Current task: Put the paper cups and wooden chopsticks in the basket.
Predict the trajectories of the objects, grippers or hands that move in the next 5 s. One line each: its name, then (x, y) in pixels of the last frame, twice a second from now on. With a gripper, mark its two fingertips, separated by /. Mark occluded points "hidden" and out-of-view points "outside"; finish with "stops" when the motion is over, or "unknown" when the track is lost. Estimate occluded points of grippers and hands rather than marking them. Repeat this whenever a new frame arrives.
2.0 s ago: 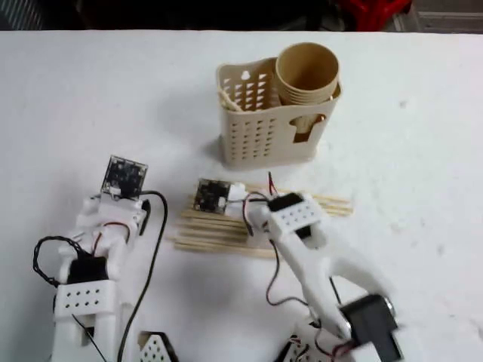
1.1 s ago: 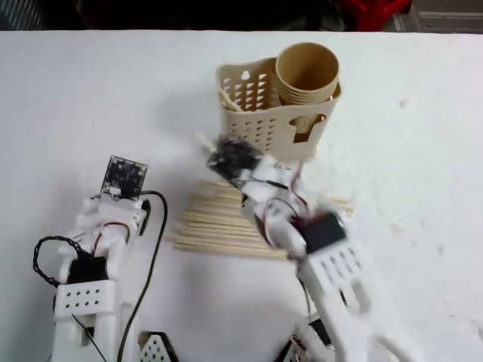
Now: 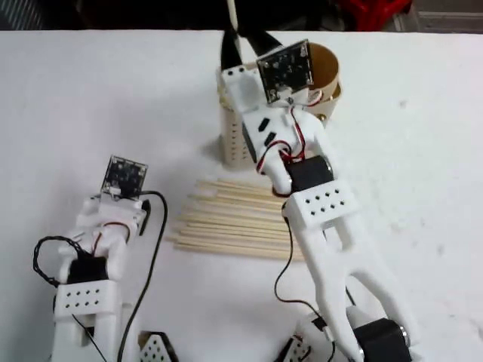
wooden chopstick: (243, 64) (252, 79) (243, 101) stops
wooden chopstick: (284, 201) (284, 201) (284, 201) (284, 201) (284, 202) (284, 208) (284, 209) (285, 206) (286, 202) (287, 198) (272, 167)
right gripper: (230, 29)/(241, 29) (253, 56)/(272, 48) (282, 135)/(299, 125) (230, 218)/(238, 199) (231, 213)/(237, 195) (233, 210)/(237, 198) (234, 208)/(238, 200) (236, 202)/(239, 195) (237, 194)/(241, 187) (238, 186)/(243, 180) (239, 126)/(248, 121)

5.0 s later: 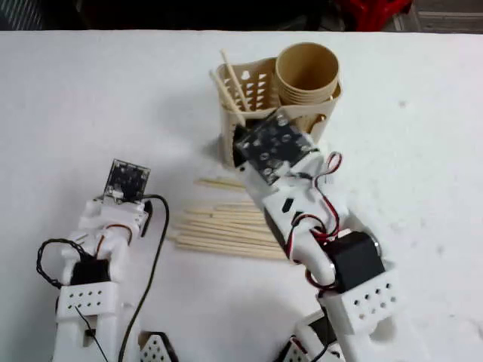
wooden chopstick: (272, 167) (247, 68) hidden (248, 100) (245, 102) (245, 102) (245, 102) (245, 102) (245, 102) hidden hidden
wooden chopstick: (251, 234) (251, 234) (251, 234) (251, 234) (251, 233) (251, 233) (252, 228) (254, 224) (256, 216) (249, 157) (233, 66)
right gripper: (239, 126)/(248, 121) (237, 20)/(248, 18) (258, 35)/(285, 32) (256, 141)/(273, 129) (237, 206)/(246, 188) (230, 228)/(235, 210) (234, 230)/(236, 217) (238, 225)/(240, 216) (237, 214)/(240, 206) (228, 139)/(236, 133) (215, 27)/(229, 22)

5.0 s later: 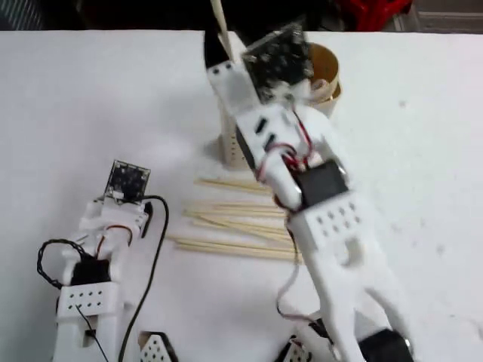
wooden chopstick: (233, 66) hidden hidden hidden hidden (262, 98) stops
wooden chopstick: (282, 210) (282, 210) (282, 210) (282, 210) (282, 210) (282, 210) (281, 214) (278, 222) (278, 224) (279, 224) (287, 225)
left gripper: (132, 235)/(142, 238) (132, 235)/(142, 238) (132, 235)/(142, 238) (132, 235)/(142, 238) (132, 235)/(142, 238) (132, 235)/(142, 238) (132, 235)/(142, 238) (132, 235)/(142, 238) (132, 235)/(142, 238) (128, 234)/(138, 236) (106, 226)/(117, 225)
right gripper: (215, 27)/(229, 22) (225, 38)/(247, 29) (238, 59)/(264, 45) (260, 114)/(281, 100) (282, 169)/(297, 155) (299, 215)/(309, 200) (288, 225)/(295, 209) (266, 237)/(269, 220) (237, 238)/(242, 220) (216, 236)/(220, 220) (223, 224)/(228, 214)

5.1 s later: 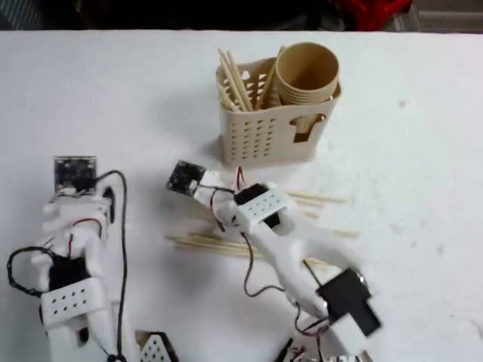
wooden chopstick: (288, 225) (288, 225) (284, 209) (279, 193) (260, 130) (239, 54) (244, 60) (241, 101) stops
left gripper: (102, 224)/(112, 223) (97, 228)/(107, 226) (102, 229)/(112, 228) (107, 230)/(117, 231) (109, 231)/(120, 232) (110, 231)/(120, 232) stops
right gripper: (225, 222)/(229, 213) (229, 219)/(232, 213) (236, 195)/(241, 188) (242, 170)/(249, 164) (235, 95)/(244, 90) (222, 10)/(237, 7) (233, 25)/(255, 19) (251, 109)/(271, 98) (244, 189)/(255, 174) (236, 236)/(241, 221) (236, 228)/(240, 217)

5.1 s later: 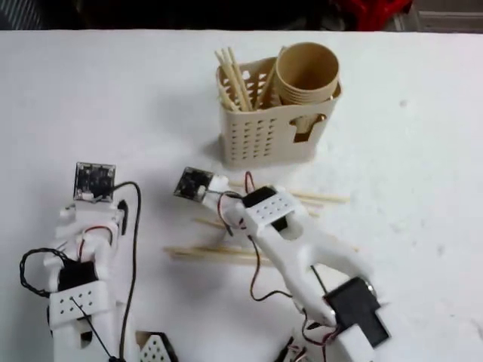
pair of wooden chopsticks: (255, 213) (255, 213) (255, 213) (255, 213) (255, 211) (255, 211) (255, 211) (255, 211) (255, 212) (256, 211) (259, 192)
pile of wooden chopsticks: (259, 226) (259, 226) (260, 226) (263, 221) (266, 213) stops
right gripper: (235, 226)/(239, 216) (238, 219)/(243, 205) (232, 249)/(236, 232) (235, 254)/(240, 238) (242, 221)/(249, 207) (242, 208)/(250, 194) (238, 203)/(245, 189) (234, 201)/(241, 187) (235, 207)/(241, 196) (237, 209)/(242, 200) (240, 184)/(246, 176)

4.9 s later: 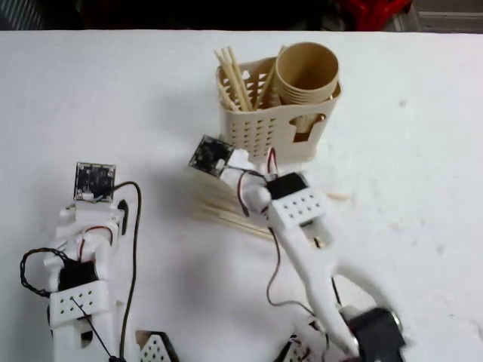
pair of wooden chopsticks: (258, 204) (260, 147) (252, 85) (257, 70) (264, 85) (264, 95) stops
left gripper: (112, 234)/(123, 235) (112, 234)/(123, 235) (112, 234)/(123, 235) (112, 234)/(123, 235) (113, 234)/(124, 236) (117, 237)/(128, 241) (125, 246)/(135, 251) (123, 248)/(133, 251) stops
right gripper: (241, 199)/(245, 191) (237, 126)/(247, 118) (232, 51)/(247, 46) (243, 42)/(262, 36) (262, 115)/(281, 105) (279, 207)/(295, 194) (276, 239)/(289, 225) (253, 223)/(262, 207) (239, 218)/(246, 202) (238, 225)/(245, 211) (237, 221)/(242, 210)

